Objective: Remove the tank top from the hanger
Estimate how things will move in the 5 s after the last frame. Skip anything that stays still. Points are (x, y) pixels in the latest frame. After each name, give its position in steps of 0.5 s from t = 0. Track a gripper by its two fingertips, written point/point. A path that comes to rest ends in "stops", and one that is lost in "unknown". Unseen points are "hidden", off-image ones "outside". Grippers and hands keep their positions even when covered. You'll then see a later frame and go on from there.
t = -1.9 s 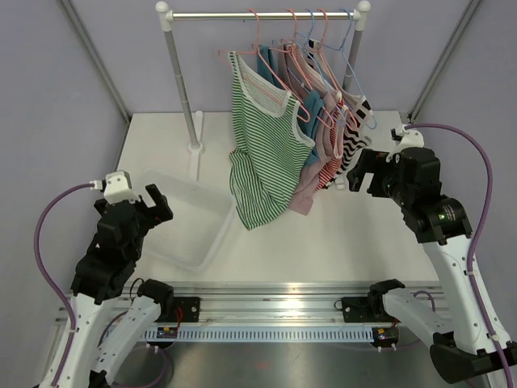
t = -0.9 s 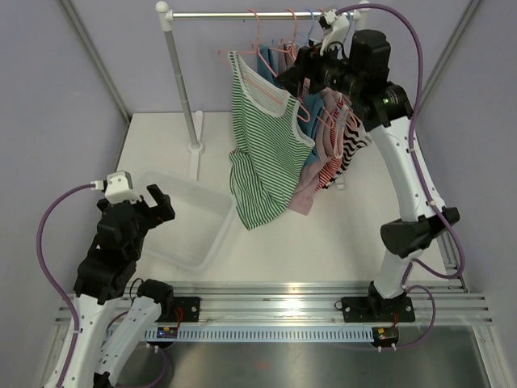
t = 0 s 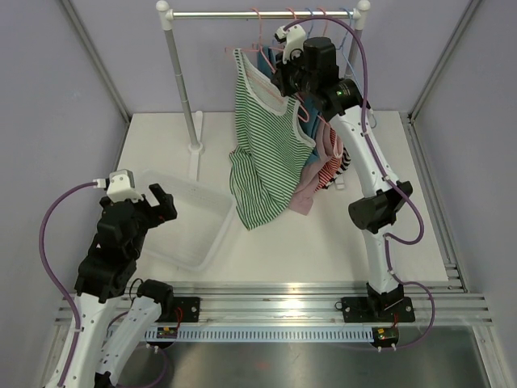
green and white striped tank top: (270, 145) (271, 136) (281, 158) (311, 197) (319, 212) (306, 213) (294, 212) (290, 213) (298, 226) (302, 244) (297, 251)
pink wire hanger: (266, 68) (269, 55) (289, 89) (333, 143) (345, 163) (328, 174) (314, 180) (312, 176) (312, 140) (316, 104) (313, 94)
robot's left gripper: (139, 203)/(170, 195) (140, 203)/(171, 195) (167, 170)/(199, 168) (247, 128)/(282, 144) (285, 132)/(298, 140) (275, 136)/(275, 136) (230, 141)/(230, 141) (229, 147)/(229, 147) (266, 188)/(266, 188) (265, 228)/(265, 228) (236, 207)/(261, 219)
robot's right gripper: (274, 79)/(274, 79) (278, 64)/(278, 64) (298, 96)/(298, 96) (353, 159)/(353, 159) (352, 180)/(352, 180) (342, 187)/(342, 187) (328, 196)/(328, 196) (333, 197)/(333, 197) (326, 172)/(326, 172) (330, 141)/(330, 141) (322, 127)/(322, 127)

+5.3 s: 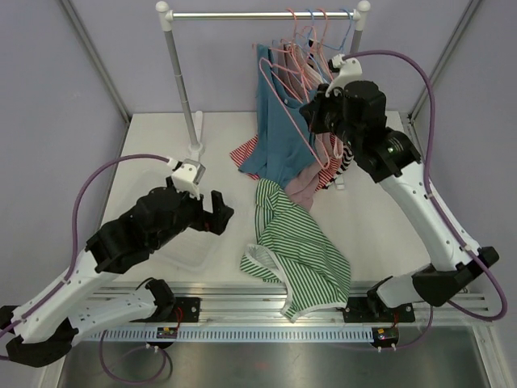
green and white striped tank top: (297, 251) (297, 251) (297, 251) (297, 251) (297, 251) (299, 255) (286, 234) (232, 220) (167, 230) (175, 226) (173, 221)
pink wire hanger: (299, 95) (276, 69) (269, 69) stops
robot's left gripper: (204, 199)/(233, 210) (180, 210)/(211, 218) (182, 210)/(213, 218) (215, 205)/(244, 215) (264, 212)/(290, 227) (284, 241)/(305, 257) (291, 246)/(291, 246) (206, 159)/(206, 159) (161, 203)/(161, 203) (159, 200)/(187, 192) (173, 199)/(199, 203)
robot's right gripper: (305, 109)/(305, 109) (276, 74)/(276, 74) (263, 82)/(280, 79) (296, 104)/(327, 96) (338, 185)/(366, 174) (341, 196)/(368, 184) (336, 200)/(362, 188) (335, 198)/(360, 185) (320, 190)/(345, 178) (305, 154)/(333, 148) (301, 86)/(324, 82)

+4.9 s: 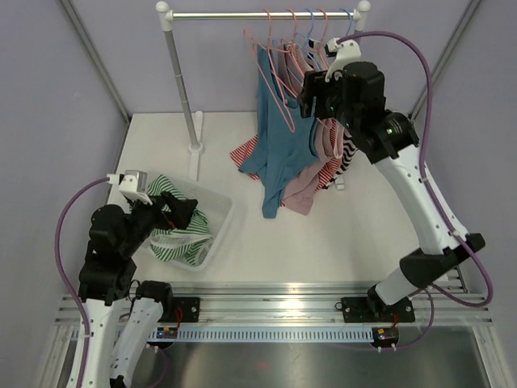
blue tank top: (283, 137) (282, 138) (280, 138) (283, 142) (300, 157) (317, 173) (329, 205) (328, 230) (324, 231) (306, 221) (305, 229)
pink wire hanger: (293, 71) (292, 71) (286, 71) (289, 76) (316, 100) (342, 125) (354, 164) (347, 195) (345, 200) (336, 204) (337, 181)
robot's left gripper: (170, 196)/(196, 199) (175, 199)/(201, 203) (177, 200)/(203, 203) (179, 200)/(204, 204) (179, 200)/(204, 204) (180, 194)/(206, 197) (226, 155)/(255, 166) (285, 158)/(304, 172) (281, 159)/(281, 159) (232, 148)/(233, 148) (255, 172)/(255, 172)
robot's right gripper: (300, 98)/(324, 93) (297, 84)/(312, 78) (291, 85)/(292, 84) (291, 79)/(291, 79) (309, 75)/(309, 75) (345, 124)/(345, 124) (360, 178)/(361, 178) (354, 211)/(354, 211) (348, 212)/(348, 211) (344, 223)/(344, 223) (335, 206)/(335, 206)

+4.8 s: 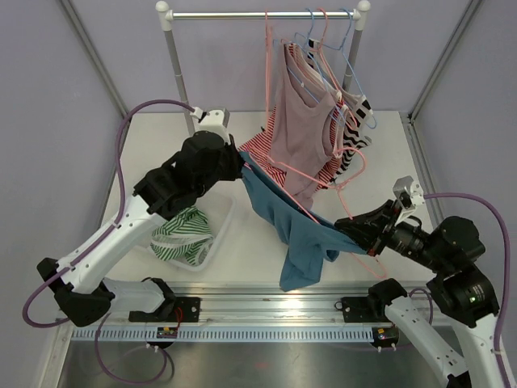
pink wire hanger: (268, 70) (267, 70) (266, 70) (268, 70) (268, 70) (269, 70) (267, 70) (267, 70) (250, 70) stops
blue tank top: (301, 222) (313, 239) (313, 236) (315, 232) (294, 244) (286, 251) stops
pink wire hanger: (333, 207) (343, 140) (377, 122) (402, 117) (402, 106) (355, 114) (321, 109) (297, 69) (266, 69) (254, 71) (257, 70)
robot's left gripper: (242, 159)/(242, 159) (282, 213)/(282, 213) (262, 235)/(262, 235) (249, 238)/(249, 238) (233, 236)/(234, 237) (233, 231)/(236, 232) (212, 210)/(241, 219) (181, 219)/(211, 228) (184, 218)/(213, 228) (186, 218)/(216, 228) (229, 217)/(257, 230)
robot's right gripper: (336, 220)/(336, 220) (339, 171)/(339, 171) (360, 158)/(360, 158) (385, 150)/(385, 150) (384, 135)/(384, 135) (352, 135)/(352, 135) (321, 125)/(321, 125) (299, 82)/(299, 82) (266, 86)/(267, 85) (256, 91)/(264, 88) (287, 106)/(320, 94)

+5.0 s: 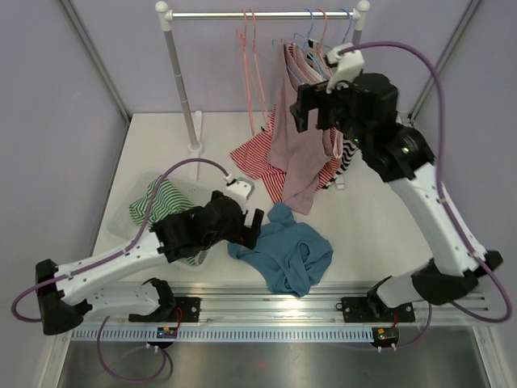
green and white striped tank top: (173, 221) (173, 221) (173, 221) (173, 221) (174, 222) (178, 228) stops
blue tank top: (284, 251) (286, 251) (292, 251) (262, 224) (201, 198) (184, 220) (178, 224) stops
robot's left gripper: (233, 218)/(260, 231) (275, 239)/(297, 256) (294, 251)/(294, 251) (259, 212)/(259, 213) (174, 184)/(174, 184) (172, 230)/(172, 229) (150, 219)/(170, 198) (152, 202)/(179, 191) (163, 209)/(190, 203) (167, 208)/(193, 204) (170, 209)/(196, 206)
robot's right gripper: (293, 108)/(326, 96) (319, 189)/(345, 172) (333, 206)/(355, 187) (333, 207)/(356, 187) (330, 203)/(352, 183) (308, 193)/(328, 174) (308, 142)/(339, 135) (311, 92)/(330, 89) (306, 85)/(324, 79) (308, 83)/(325, 76) (310, 84)/(329, 75)

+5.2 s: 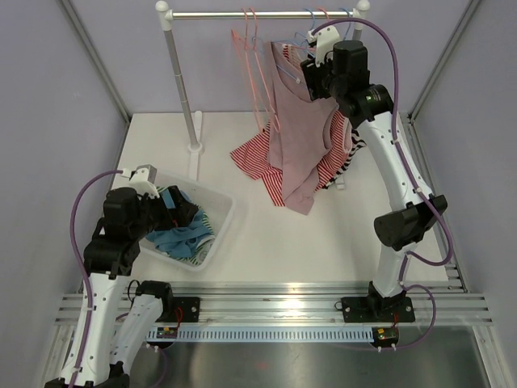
dusty pink tank top: (300, 129) (300, 130) (297, 129) (295, 127) (304, 126) (326, 152) (343, 193) (343, 205) (341, 205) (333, 202) (321, 200)
light blue wire hanger: (305, 65) (307, 69) (301, 68) (297, 64) (315, 70) (347, 109) (364, 157) (363, 170) (361, 172) (352, 179) (339, 191)
robot's left gripper: (171, 210)/(197, 207) (172, 209)/(198, 207) (173, 209)/(199, 207) (172, 209)/(198, 207) (174, 200)/(200, 199) (226, 132)/(256, 144) (284, 111)/(311, 129) (308, 124)/(320, 133) (306, 123)/(322, 135) (297, 122)/(297, 122) (246, 120)/(247, 120)
robot's right gripper: (311, 84)/(330, 74) (313, 83)/(326, 76) (308, 77)/(308, 77) (306, 73)/(306, 73) (320, 74)/(320, 74) (363, 120)/(363, 120) (381, 177)/(381, 177) (378, 185)/(378, 185) (375, 186)/(375, 186) (367, 192)/(367, 192) (363, 214)/(363, 214)

